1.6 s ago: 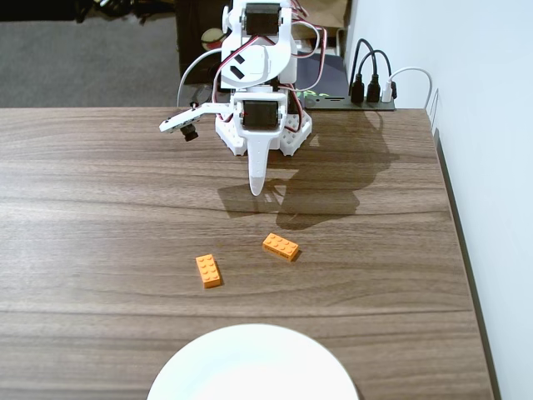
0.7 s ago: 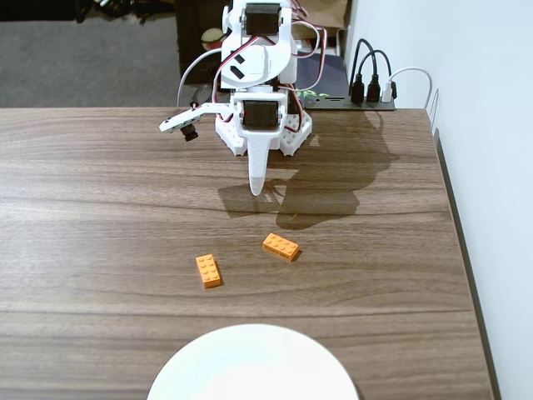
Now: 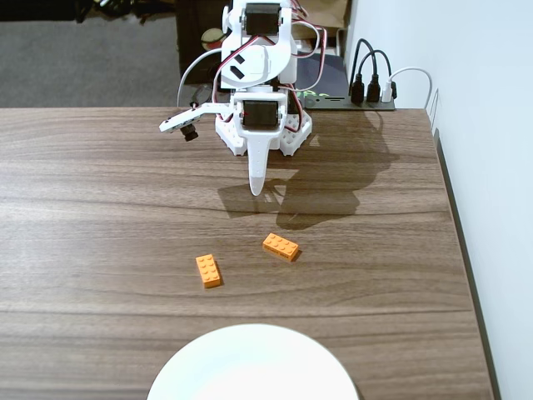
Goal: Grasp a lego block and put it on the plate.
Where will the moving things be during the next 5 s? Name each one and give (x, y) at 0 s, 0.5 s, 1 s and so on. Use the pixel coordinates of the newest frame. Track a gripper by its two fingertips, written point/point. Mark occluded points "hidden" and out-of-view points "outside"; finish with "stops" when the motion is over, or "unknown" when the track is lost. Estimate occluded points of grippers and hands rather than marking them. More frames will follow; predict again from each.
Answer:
gripper: (257, 194)/(257, 194) (257, 194)/(257, 194) (256, 194)/(256, 194) (239, 195)/(239, 195) (207, 190)/(207, 190) (185, 199)/(185, 200) (158, 227)/(158, 227) (174, 250)/(200, 256) (193, 248)/(234, 253) (188, 262)/(229, 267) (184, 276)/(223, 281)

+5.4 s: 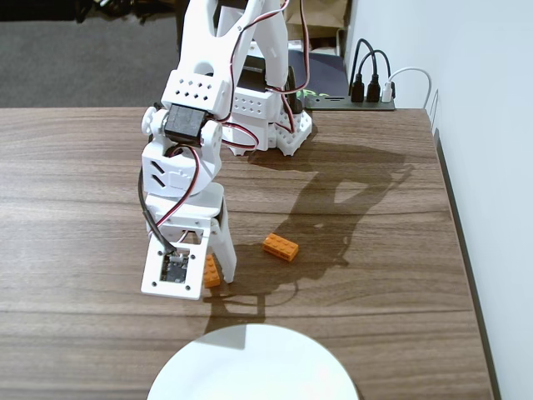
orange lego brick: (208, 271) (206, 271) (204, 272) (200, 272) (202, 278) (229, 327) (238, 355) (244, 361) (251, 375) stops
gripper: (182, 281)/(216, 285) (185, 271)/(217, 275) (185, 270)/(197, 271) (188, 268)/(199, 270) (194, 277)/(206, 279) (226, 325)/(238, 327) (234, 359)/(246, 362) (240, 361)/(252, 364) (245, 359)/(265, 363) (246, 329)/(266, 334) (243, 246)/(244, 247)

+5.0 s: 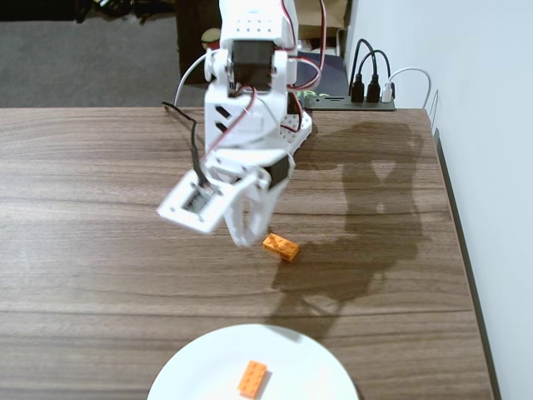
gripper: (243, 246)/(244, 247) (240, 214)/(240, 214) (244, 206)/(244, 206) (254, 201)/(254, 201) (259, 194)/(259, 194) stops

